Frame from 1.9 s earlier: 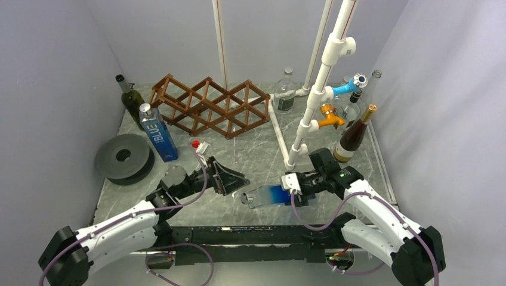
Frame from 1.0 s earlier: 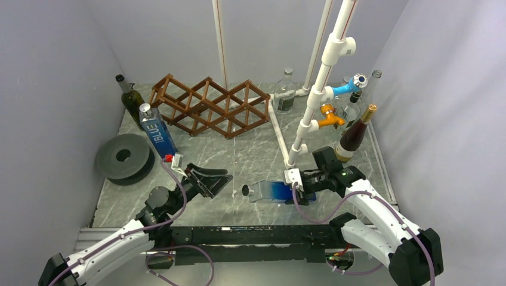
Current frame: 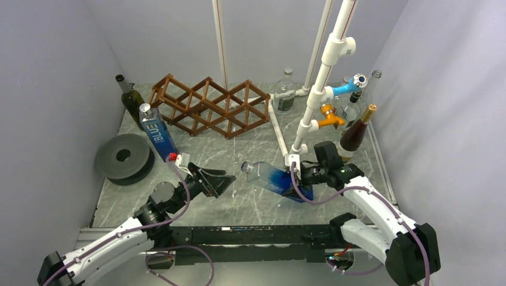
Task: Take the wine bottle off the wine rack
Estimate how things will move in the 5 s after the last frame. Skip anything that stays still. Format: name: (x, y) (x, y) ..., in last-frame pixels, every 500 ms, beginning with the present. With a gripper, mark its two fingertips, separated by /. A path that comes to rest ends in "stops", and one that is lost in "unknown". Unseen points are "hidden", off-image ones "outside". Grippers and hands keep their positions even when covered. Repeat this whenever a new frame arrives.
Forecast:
blue square glass bottle: (280, 182) (280, 176) (280, 175) (280, 175) (280, 175) (280, 175) (280, 174) (281, 173) (278, 173) (267, 179) (253, 178)
robot's left gripper: (225, 171)/(235, 176) (233, 174)/(244, 181) (246, 172)/(260, 179) (251, 169)/(267, 175) (257, 165)/(273, 166) (259, 165)/(276, 158) (260, 166)/(277, 159) (265, 163)/(277, 159) (264, 163)/(277, 162) (254, 165)/(266, 165) (239, 164)/(252, 166)

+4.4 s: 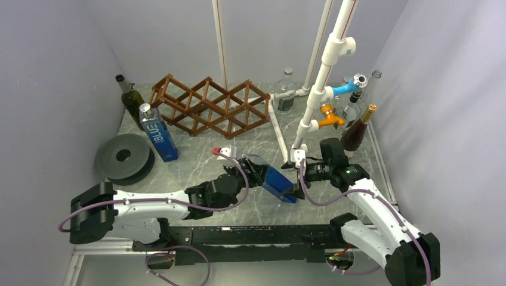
blue square glass bottle: (269, 179) (255, 179) (241, 172) (231, 166) (225, 163) (220, 161) (215, 157) (208, 152) (196, 143) (190, 140) (186, 138)
robot's left gripper: (256, 164)/(268, 164) (240, 165)/(253, 166) (228, 158)/(242, 163) (218, 150)/(233, 154) (215, 146)/(229, 150) (209, 143)/(224, 147) (204, 138)/(219, 141) (198, 134)/(213, 137) (185, 126)/(201, 128) (180, 119)/(196, 122) (177, 119)/(193, 121)

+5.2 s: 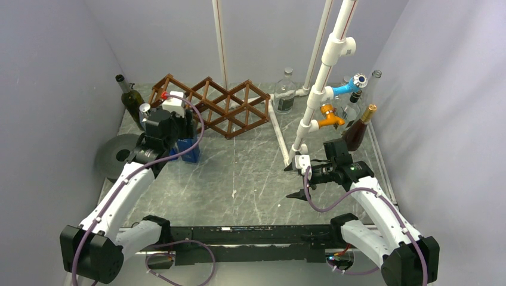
robot's left gripper: (177, 120)/(193, 122) (176, 121)/(192, 123) (177, 122)/(192, 123) (170, 106)/(190, 107) (166, 97)/(192, 101) (182, 104)/(204, 111) (217, 134)/(234, 149) (226, 158)/(243, 175) (208, 144)/(229, 160) (179, 113)/(207, 128) (150, 97)/(181, 105)
robot's right gripper: (287, 196)/(284, 171) (287, 196)/(284, 171) (287, 196)/(284, 171) (287, 196)/(284, 171) (287, 196)/(285, 170) (288, 194)/(287, 169) (293, 194)/(293, 169) (300, 193)/(304, 168) (319, 178)/(336, 157) (346, 151)/(375, 140) (372, 118)/(406, 115)

